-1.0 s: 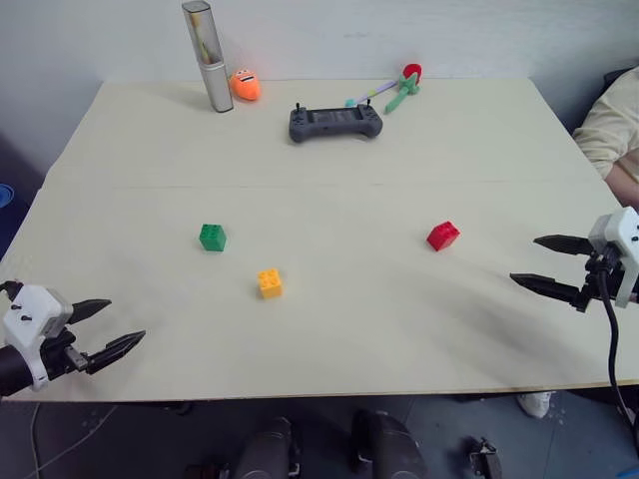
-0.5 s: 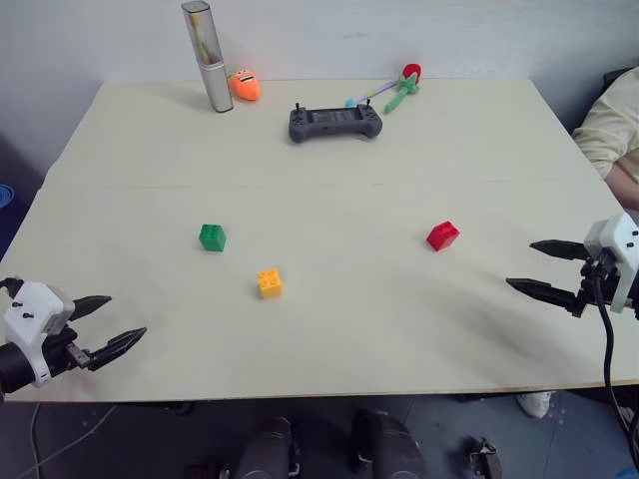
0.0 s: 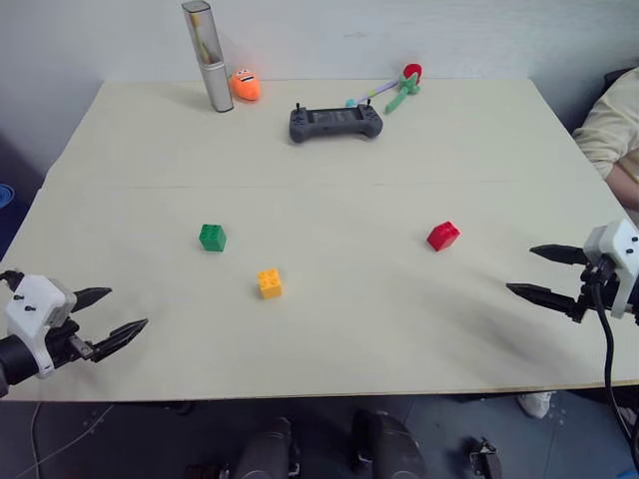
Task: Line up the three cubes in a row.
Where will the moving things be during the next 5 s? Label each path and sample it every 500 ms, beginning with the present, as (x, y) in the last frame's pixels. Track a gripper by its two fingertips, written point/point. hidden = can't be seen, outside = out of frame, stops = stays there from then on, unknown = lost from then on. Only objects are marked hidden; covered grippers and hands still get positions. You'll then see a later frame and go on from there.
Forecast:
red toy brick: (442, 237) (442, 237) (442, 236) (435, 249) (402, 308) (392, 320) (393, 324) (395, 325) stops
green toy brick: (213, 237) (211, 237) (213, 237) (213, 237) hidden (214, 237) (214, 236) (217, 236) (219, 235) (219, 233) (225, 230)
left gripper: (112, 289)/(149, 319) (215, 257)/(235, 299) (273, 237)/(284, 288) (282, 241)/(290, 294) (283, 266)/(283, 322) (287, 280)/(281, 337) (257, 276)/(261, 327) (133, 266)/(173, 289) (187, 234)/(227, 244) (203, 224)/(241, 228) (218, 226)/(241, 233)
right gripper: (529, 249)/(505, 284) (488, 221)/(457, 247) (456, 214)/(424, 230) (440, 242)/(419, 254) (389, 297)/(390, 322) (378, 309)/(381, 333) (381, 289)/(384, 338) (409, 242)/(407, 298) (405, 234)/(400, 291) (395, 232)/(389, 289) (395, 237)/(389, 294)

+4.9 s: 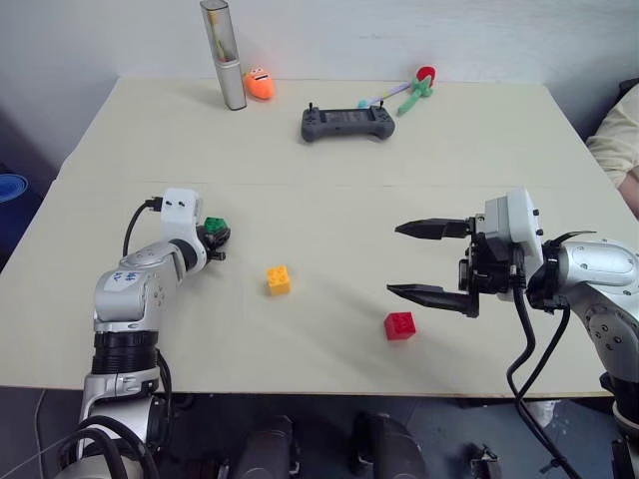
green toy brick: (215, 230) (266, 234) (326, 327) stops
yellow toy brick: (278, 280) (278, 280) (278, 280) (278, 280) (278, 280) (280, 280) (281, 279) (280, 280) (269, 289) (256, 300) (248, 309)
left gripper: (205, 226)/(230, 230) (270, 226)/(286, 246) (332, 314)/(335, 343) (331, 312)/(333, 337) (312, 294)/(316, 323) (288, 272)/(297, 306) (265, 250)/(277, 288) (280, 266)/(290, 291) (274, 279)/(280, 301) (263, 289)/(267, 312) (256, 297)/(258, 321)
right gripper: (394, 230)/(386, 286) (399, 265)/(400, 323) (405, 290)/(404, 345) (409, 292)/(406, 347) (414, 288)/(410, 342) (419, 282)/(415, 336) (424, 276)/(420, 330) (425, 274)/(419, 328) (426, 283)/(421, 337) (427, 295)/(425, 349) (428, 303)/(428, 358)

